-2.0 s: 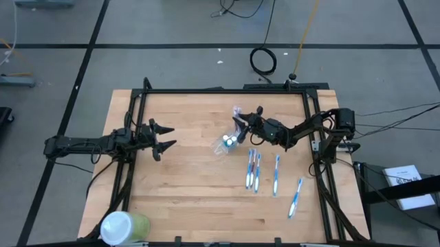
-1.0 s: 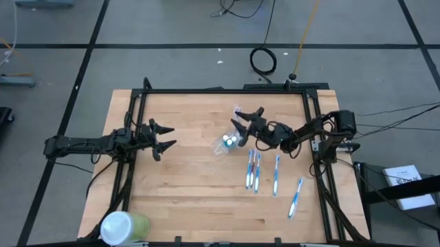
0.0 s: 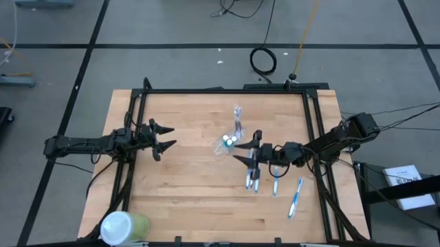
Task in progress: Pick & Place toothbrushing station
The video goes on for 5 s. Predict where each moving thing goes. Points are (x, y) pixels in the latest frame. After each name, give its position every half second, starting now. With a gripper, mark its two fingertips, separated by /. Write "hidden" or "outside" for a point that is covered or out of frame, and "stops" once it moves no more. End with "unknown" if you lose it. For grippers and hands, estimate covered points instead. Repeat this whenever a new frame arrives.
purple and white toothbrush: (252, 168) (252, 168) (252, 168) (252, 168) (252, 168) (252, 168) (252, 168) (252, 168) (253, 168) (260, 167) (265, 166)
blue and white toothbrush: (257, 173) (257, 173) (257, 173) (258, 171) (258, 169) (259, 167) (259, 164) (259, 164) (259, 164) (263, 164) (267, 164)
robot's right gripper: (235, 154)/(235, 146) (235, 160)/(234, 152) (234, 157)/(239, 146) (249, 163)/(254, 156) (250, 165)/(255, 160) (250, 158)/(256, 153) (251, 154)/(257, 150) stops

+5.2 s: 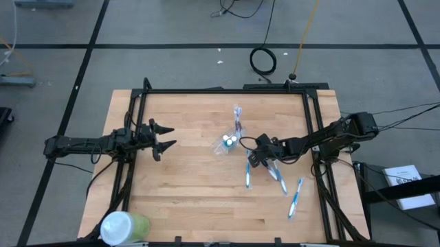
purple and white toothbrush: (265, 165) (265, 166) (265, 167) (265, 167) (265, 167) (265, 167) (265, 165) (259, 159) (245, 147) (239, 126) (242, 122)
robot's right gripper: (251, 153)/(253, 151) (249, 155)/(252, 152) (255, 156)/(259, 151) (254, 158)/(258, 153) (253, 158)/(257, 153) (253, 154)/(255, 152) (253, 153)/(254, 152) (251, 149)/(252, 147) (239, 135)/(240, 133) (236, 111)/(237, 110) (243, 107)/(243, 106)

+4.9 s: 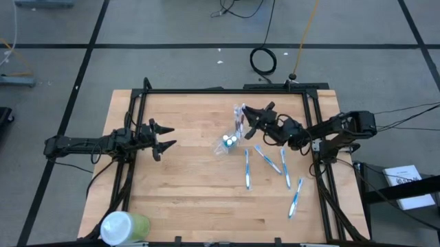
robot's right gripper: (243, 107)/(244, 106) (241, 109)/(241, 108) (239, 111)/(239, 111) (237, 114)/(238, 113) (237, 116)/(237, 115) (236, 117)/(237, 116) (237, 116)/(238, 115) (236, 116)/(240, 112) (239, 117)/(244, 111) (255, 148)/(260, 139) (261, 185)/(263, 178)

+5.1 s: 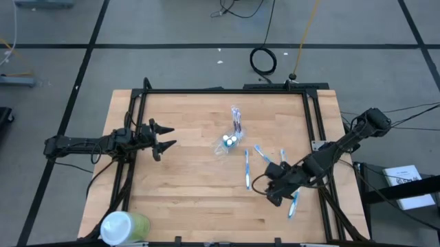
blue and white toothbrush: (295, 198) (295, 198) (295, 199) (294, 199) (291, 193) (288, 185) (287, 183) stops
blue and white toothbrush: (285, 169) (285, 169) (285, 169) (285, 169) (284, 169) (282, 168) (281, 166) (279, 166) stops
robot's right gripper: (266, 190)/(268, 184) (294, 185)/(300, 183) (298, 185)/(304, 183) (295, 184)/(301, 182) (292, 180)/(298, 178) (284, 171)/(289, 169) (284, 168)/(289, 166) (282, 164)/(286, 163) stops

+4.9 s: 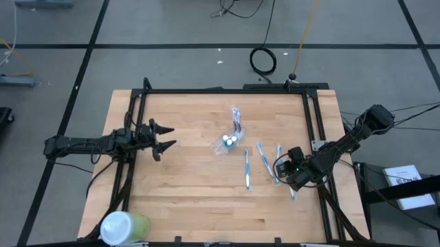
blue and white toothbrush: (288, 180) (280, 180) (270, 177) (260, 168) (250, 155) (239, 148) (228, 142) (217, 137) (214, 136) (215, 138) (215, 139)
robot's right gripper: (282, 163)/(284, 162) (277, 164)/(279, 163) (265, 163)/(266, 162) (255, 155)/(256, 154) (246, 144)/(247, 142) (239, 136)/(239, 134) (230, 128)/(230, 126) (215, 123)/(215, 121) (211, 124)/(212, 122) (211, 128)/(211, 126) (211, 130)/(212, 128)

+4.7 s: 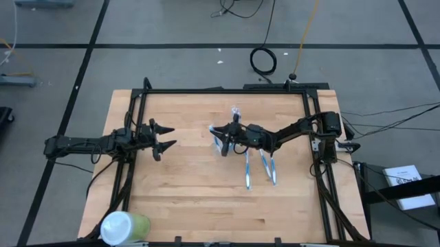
robot's right gripper: (211, 129)/(212, 127) (211, 130)/(212, 128) (211, 131)/(212, 129) (211, 131)/(212, 129) (211, 135)/(211, 133) (211, 135)/(211, 133) (212, 130)/(213, 128) (211, 134)/(211, 132) (210, 136)/(211, 133) (209, 144)/(211, 136) (223, 149)/(225, 141)

